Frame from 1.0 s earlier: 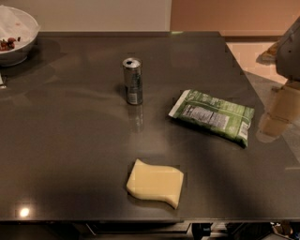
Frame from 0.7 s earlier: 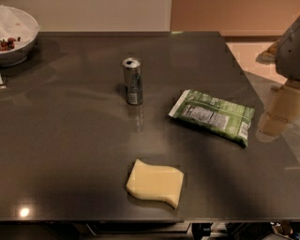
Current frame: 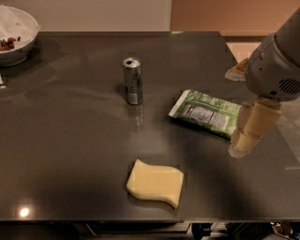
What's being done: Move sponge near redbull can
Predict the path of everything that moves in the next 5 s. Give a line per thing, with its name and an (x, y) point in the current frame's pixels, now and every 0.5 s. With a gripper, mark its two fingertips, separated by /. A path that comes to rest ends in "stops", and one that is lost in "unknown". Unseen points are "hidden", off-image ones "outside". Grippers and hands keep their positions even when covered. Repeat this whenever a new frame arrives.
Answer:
yellow sponge: (156, 183) (156, 183) (156, 183) (156, 183) (156, 183) (156, 183) (156, 182) (152, 162) (142, 139) (135, 125) (130, 116)
robot gripper: (235, 154)/(226, 75) (213, 182)/(200, 100) (195, 210)/(180, 122) (182, 226)/(166, 134) (175, 238)/(159, 145) (171, 221)/(158, 158) (169, 200)/(160, 165) (163, 176)/(156, 147) (154, 151)/(150, 127) (145, 136)/(144, 115) (140, 127)/(141, 108)

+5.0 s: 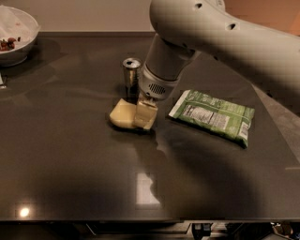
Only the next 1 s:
yellow sponge: (130, 116) (131, 112) (132, 108)
robot gripper: (140, 127)/(141, 108) (141, 124)/(142, 104) (139, 123)/(144, 99)

